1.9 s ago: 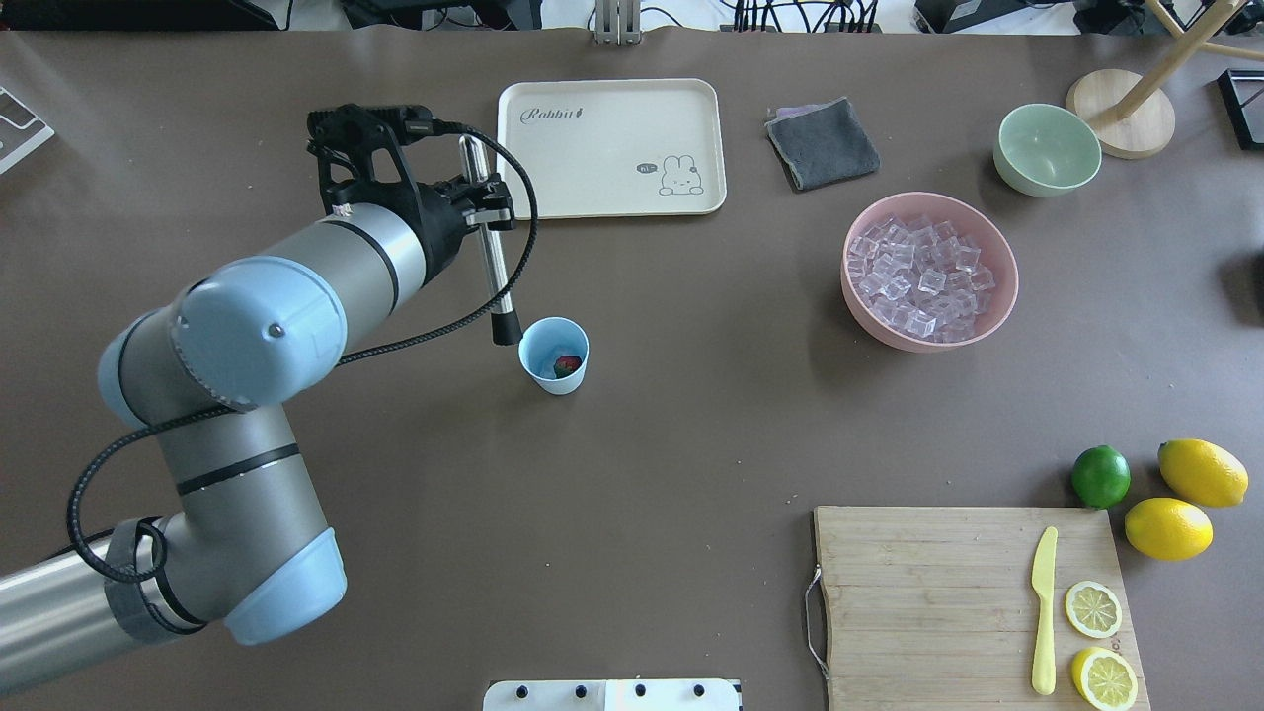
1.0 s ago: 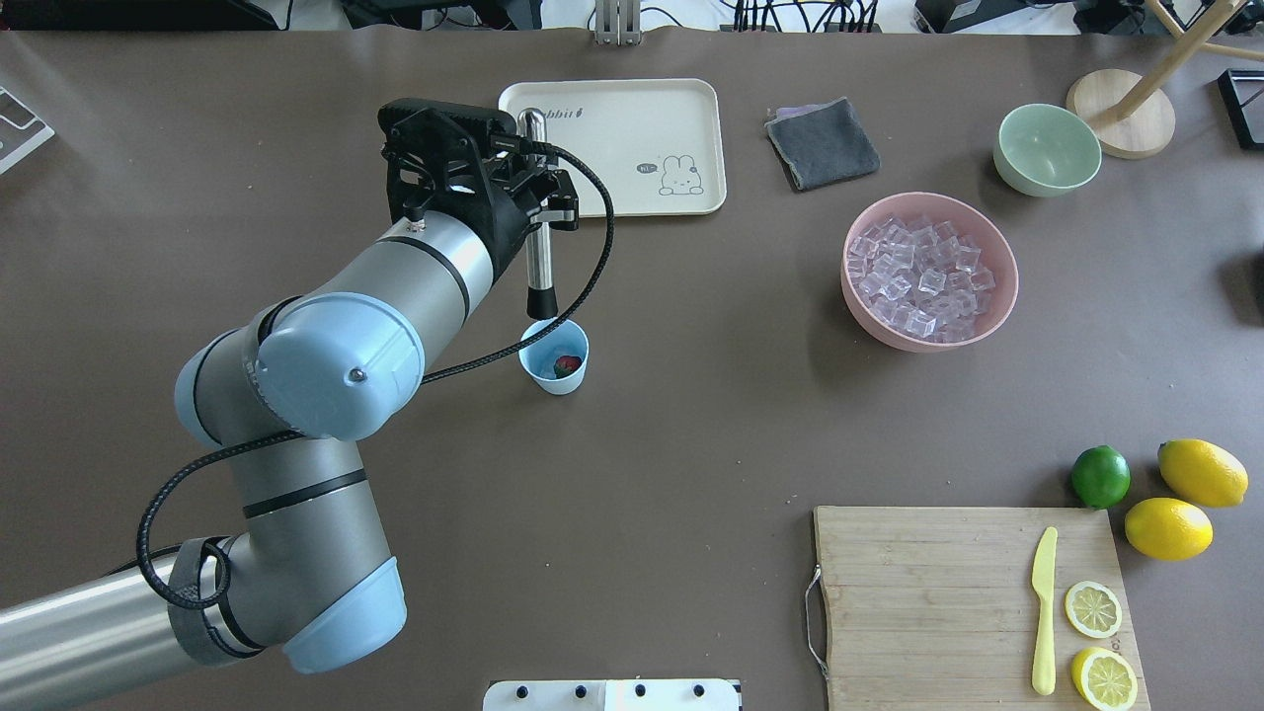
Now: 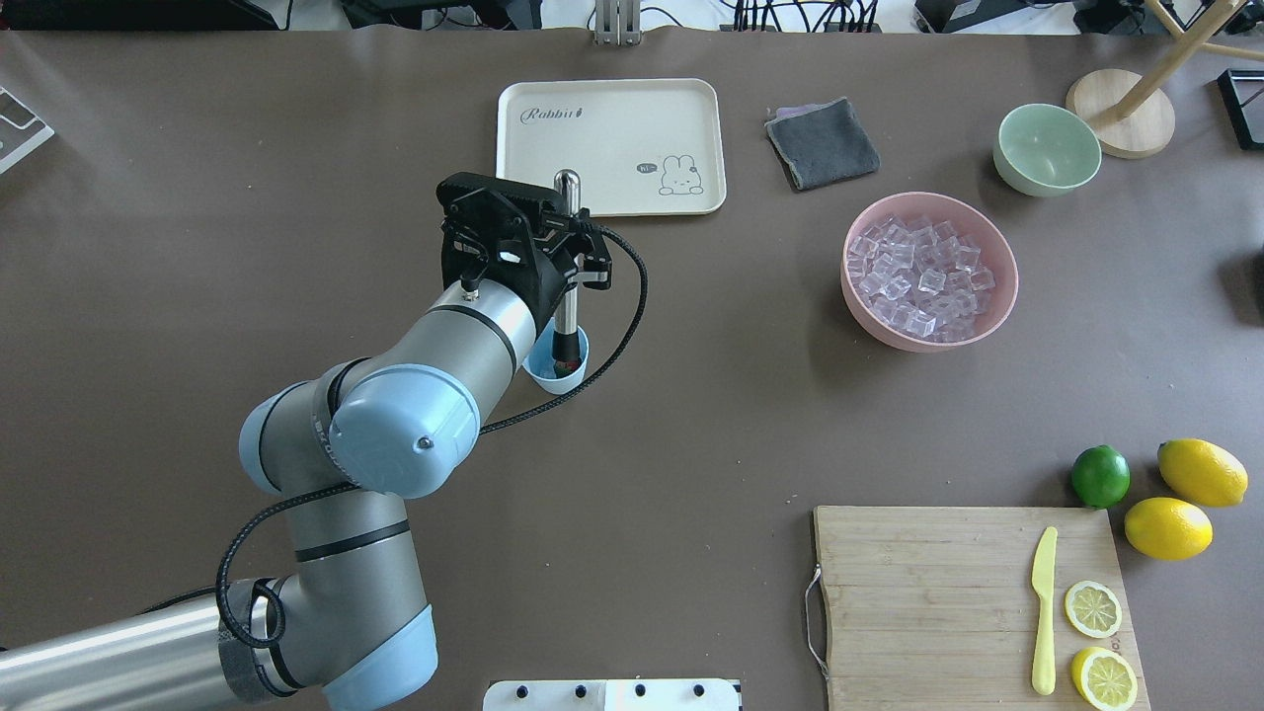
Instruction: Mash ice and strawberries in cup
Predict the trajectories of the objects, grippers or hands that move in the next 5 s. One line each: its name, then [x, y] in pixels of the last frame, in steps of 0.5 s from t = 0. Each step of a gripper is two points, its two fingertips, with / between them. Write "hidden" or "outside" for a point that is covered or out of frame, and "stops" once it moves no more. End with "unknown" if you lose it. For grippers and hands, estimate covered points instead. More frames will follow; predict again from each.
steel muddler with black tip: [567, 271] [563, 272] [561, 268] [562, 257] [557, 248] [552, 253] [553, 270] [555, 280] [558, 291] [547, 252] [445, 178]
red strawberry: [567, 365] [567, 365] [567, 365] [567, 365] [567, 365] [567, 365] [568, 365] [569, 364] [573, 369] [540, 369] [551, 361]
robot's left gripper: [558, 208]/[584, 213] [558, 216]/[584, 222] [557, 211]/[582, 217] [559, 205]/[584, 211] [549, 178]/[575, 185] [544, 196]/[569, 202] [550, 214]/[574, 221] [552, 223]/[576, 230] [555, 238]/[578, 244] [544, 193]/[569, 199] [471, 116]/[496, 122]

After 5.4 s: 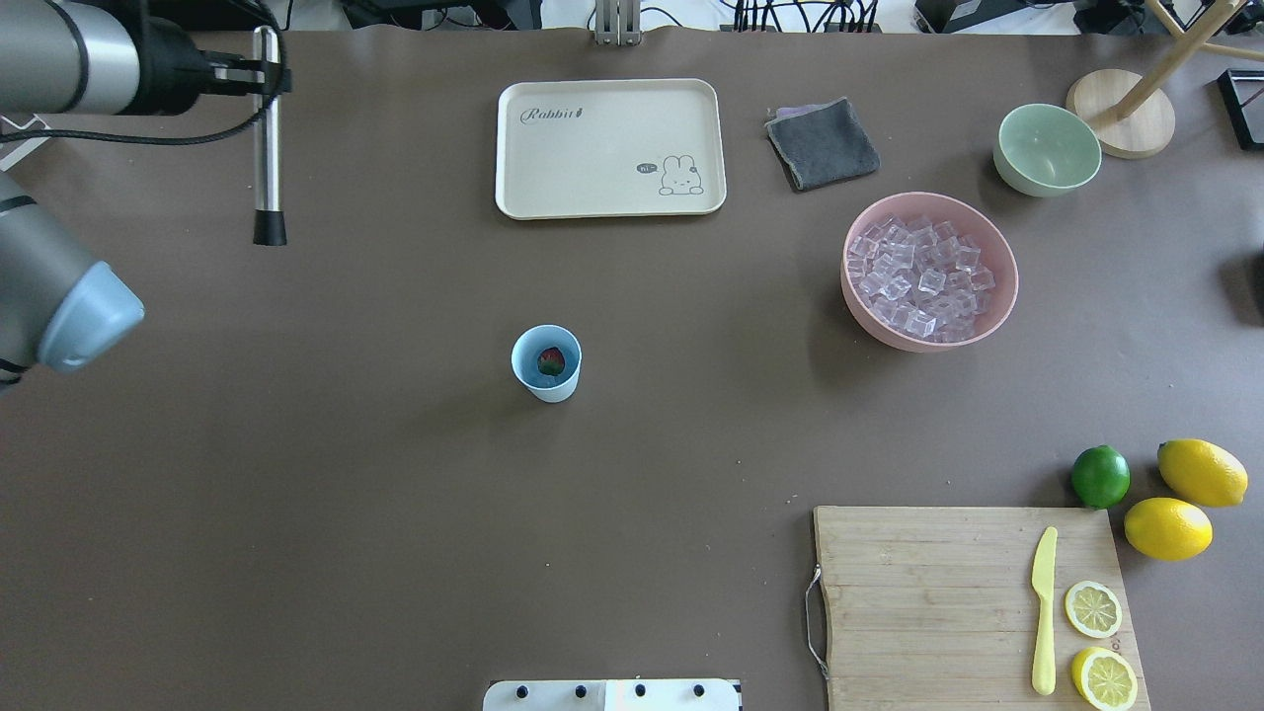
steel muddler with black tip: [267, 138] hidden hidden hidden hidden [65, 334] stops
robot's left gripper: [262, 78]/[285, 81] [2, 161]/[26, 164] outside/[7, 264] [36, 262]/[57, 264] [57, 274]/[91, 279] outside/[62, 177] outside outside outside outside outside

